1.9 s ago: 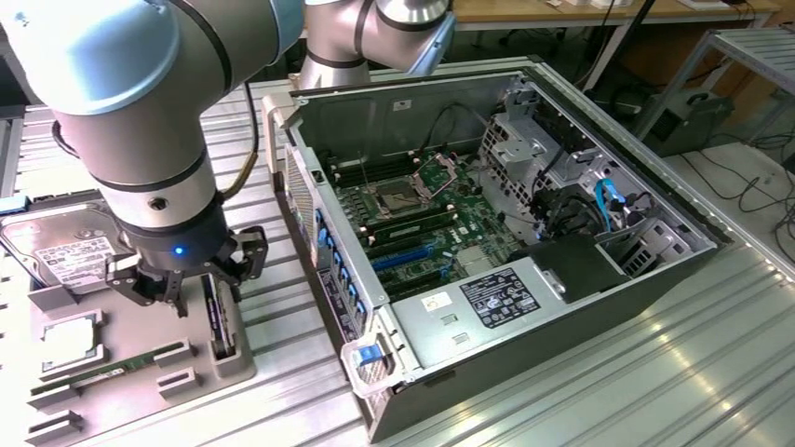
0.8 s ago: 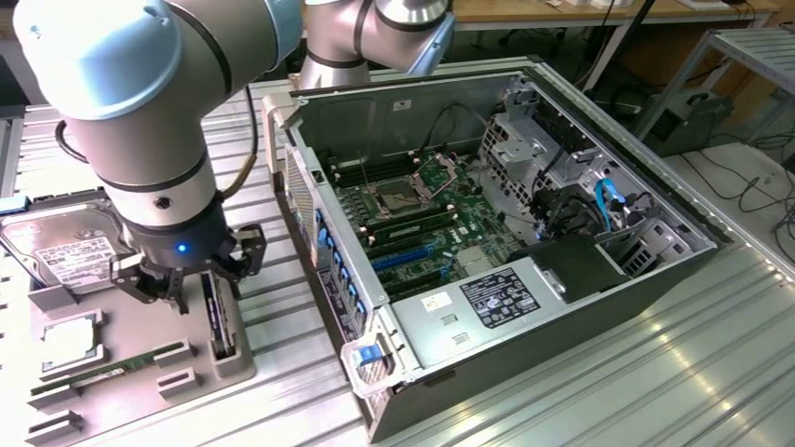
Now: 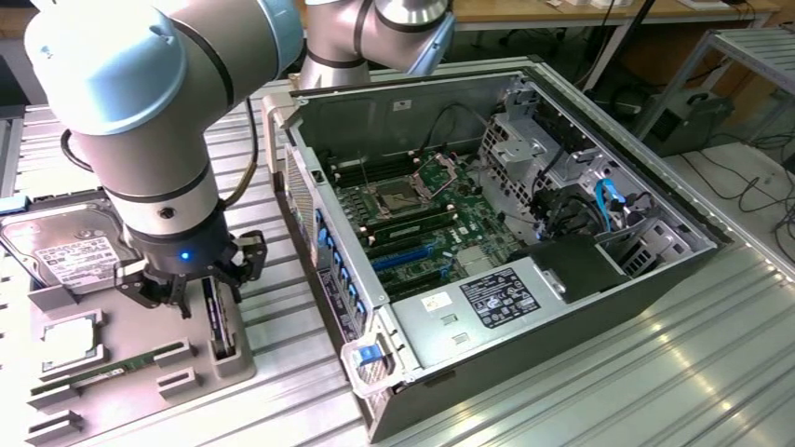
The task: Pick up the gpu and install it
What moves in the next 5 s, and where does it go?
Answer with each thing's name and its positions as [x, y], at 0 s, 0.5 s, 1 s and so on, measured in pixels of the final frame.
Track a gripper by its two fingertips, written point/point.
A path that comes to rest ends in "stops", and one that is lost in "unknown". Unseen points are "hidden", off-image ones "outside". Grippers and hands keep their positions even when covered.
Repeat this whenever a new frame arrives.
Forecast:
graphics card: [217, 313] [217, 313] [217, 313] [216, 313] [216, 313] [213, 308] [208, 300] [203, 292] stops
gripper: [236, 298]/[190, 311] [233, 299]/[194, 311] [223, 303]/[205, 308] [222, 304]/[206, 308] [222, 304]/[206, 308] [220, 298]/[203, 302] [218, 291]/[201, 295] [213, 278]/[195, 282] stops

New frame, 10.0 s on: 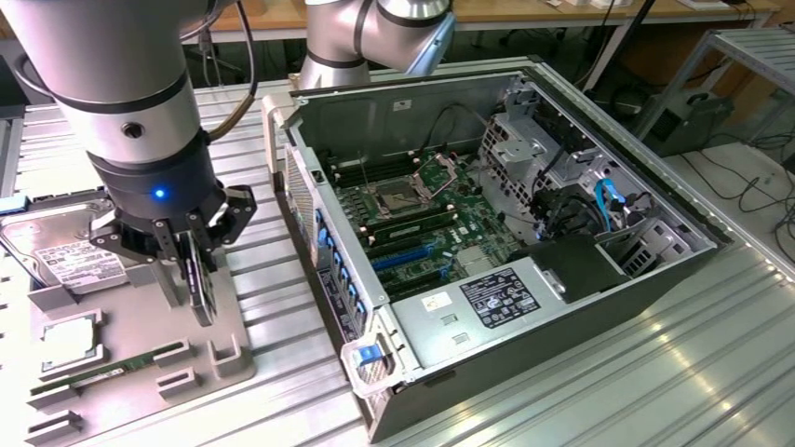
graphics card: [197, 279] [197, 278] [197, 276] [196, 276] [195, 273] [195, 271] [194, 269] [193, 266] [191, 263] [190, 259] [188, 255]
gripper: [209, 267]/[191, 271] [209, 265]/[190, 270] [209, 265]/[190, 270] [209, 264]/[190, 269] [208, 263]/[189, 268] [208, 262]/[189, 267] [207, 260]/[188, 265] [206, 256]/[187, 261] [205, 254]/[185, 258] [204, 251]/[185, 256] [202, 246]/[182, 251]

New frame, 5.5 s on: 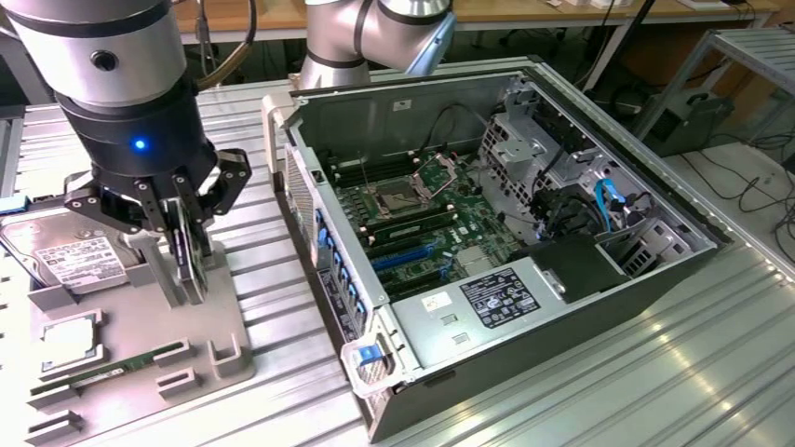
graphics card: [186, 251] [185, 246] [183, 242] [181, 237] [180, 232] [178, 227] [176, 222] [173, 215] [169, 205] [165, 196] [161, 185]
gripper: [201, 242]/[181, 247] [199, 237]/[179, 242] [198, 234]/[177, 239] [197, 230]/[175, 234] [195, 224]/[173, 229] [193, 221]/[172, 225] [192, 217]/[170, 222] [190, 211]/[167, 216] [187, 202]/[164, 207] [184, 194]/[160, 199] [181, 186]/[156, 190]

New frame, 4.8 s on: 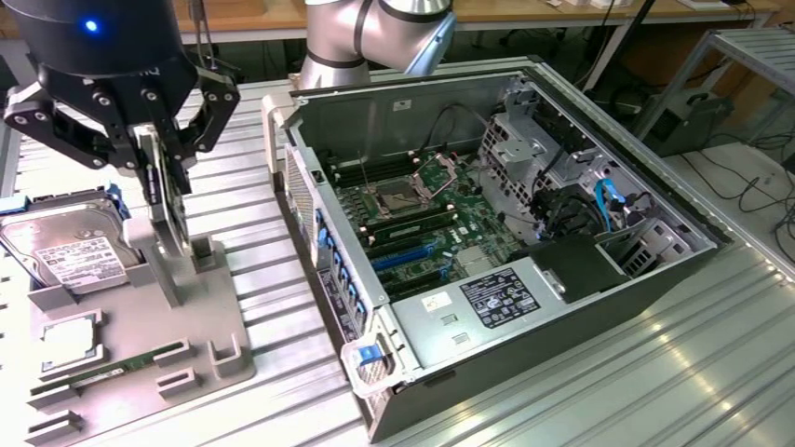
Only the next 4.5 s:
graphics card: [163, 190] [158, 178] [155, 170] [152, 160] [151, 156] [153, 155] [158, 153] [168, 152] [180, 150] [191, 148]
gripper: [182, 189]/[158, 194] [179, 180]/[154, 184] [175, 171]/[150, 175] [172, 163]/[146, 167] [170, 157]/[143, 161] [170, 157]/[143, 161] [175, 156]/[148, 161] [184, 155]/[158, 159] [194, 153]/[168, 157] [204, 152]/[179, 156]

